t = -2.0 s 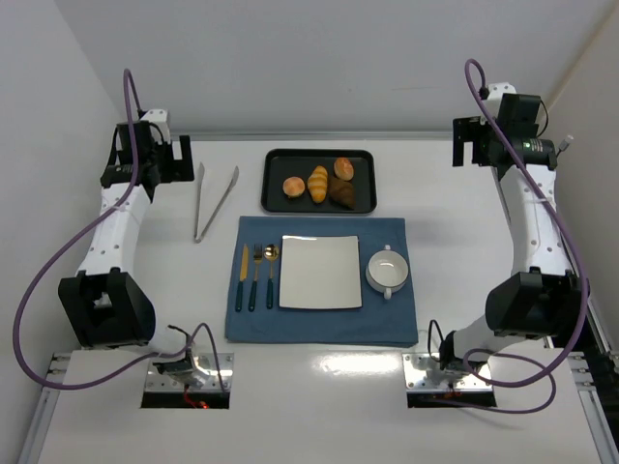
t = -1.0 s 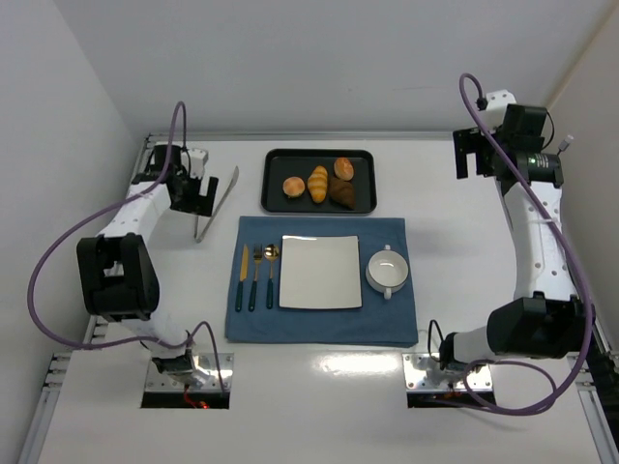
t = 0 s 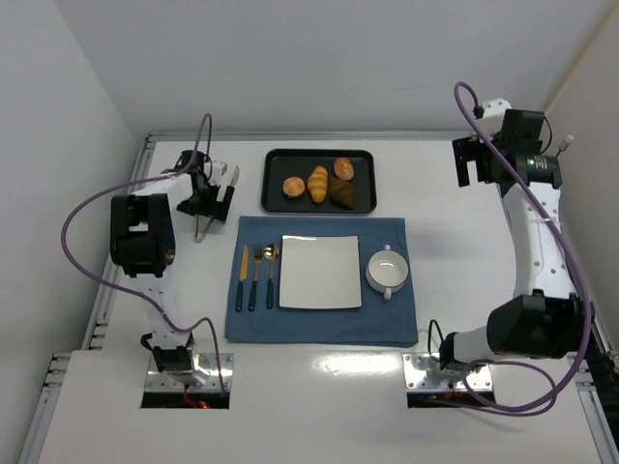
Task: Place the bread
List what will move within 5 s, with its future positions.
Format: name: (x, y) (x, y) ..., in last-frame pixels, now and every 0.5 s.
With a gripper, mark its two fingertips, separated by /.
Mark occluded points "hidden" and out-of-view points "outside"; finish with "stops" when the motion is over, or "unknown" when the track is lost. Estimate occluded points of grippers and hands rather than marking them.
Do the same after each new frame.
metal tongs: (212, 199) (212, 199) (212, 199) (212, 199) (212, 201) (212, 185) (230, 161) (236, 160) (237, 164) (236, 171) (251, 185)
left gripper: (204, 181)/(230, 187) (205, 172)/(231, 177) (204, 172)/(230, 177) (203, 173)/(229, 178) (207, 178)/(217, 180) (207, 163)/(214, 164) (222, 139)/(229, 141) (227, 136)/(236, 138) (228, 139)/(239, 142) (227, 141)/(240, 145) (241, 154)/(258, 161)

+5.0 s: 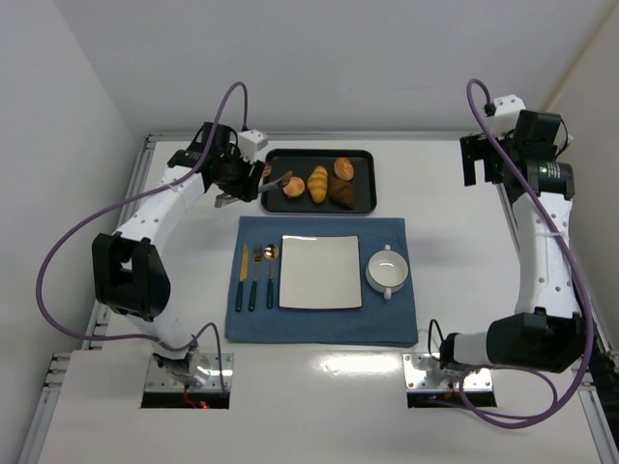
metal tongs: (252, 187) (256, 186) (264, 187) (269, 193) (269, 194) (268, 187) (280, 229) (285, 254) (288, 264) (291, 270) (292, 270)
round bread bun: (294, 187) (294, 187) (294, 187) (294, 187) (291, 184) (294, 174) (311, 225) (321, 252) (324, 263) stops
left gripper: (243, 156)/(260, 162) (246, 154)/(263, 160) (255, 156)/(270, 162) (264, 163)/(280, 170) (268, 166)/(279, 172) (265, 160)/(276, 166) (280, 203)/(290, 212) (292, 228)/(300, 238) (298, 240)/(306, 249) (298, 243)/(309, 258) (299, 242)/(309, 257)

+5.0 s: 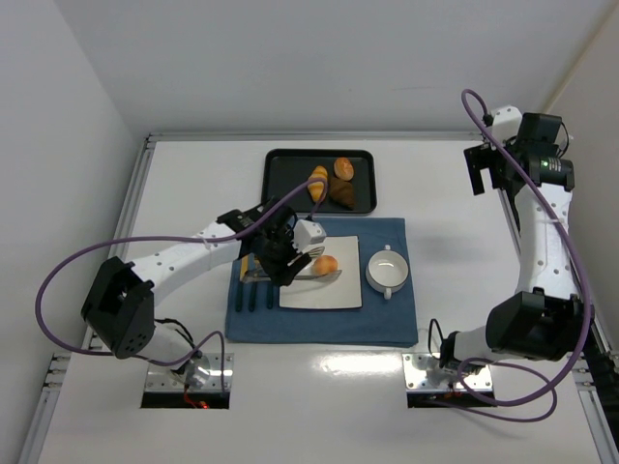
metal tongs: (292, 270) (293, 262) (289, 238) (238, 202) (198, 186) (208, 194) stops
left gripper: (299, 242)/(309, 257) (298, 232)/(309, 248) (285, 208)/(300, 221) (227, 173)/(247, 180) (188, 165)/(207, 165) (201, 175)/(218, 176) (205, 178)/(223, 180) (197, 176)/(223, 177) (180, 147)/(210, 147) (150, 135)/(185, 134) (142, 137)/(178, 136)

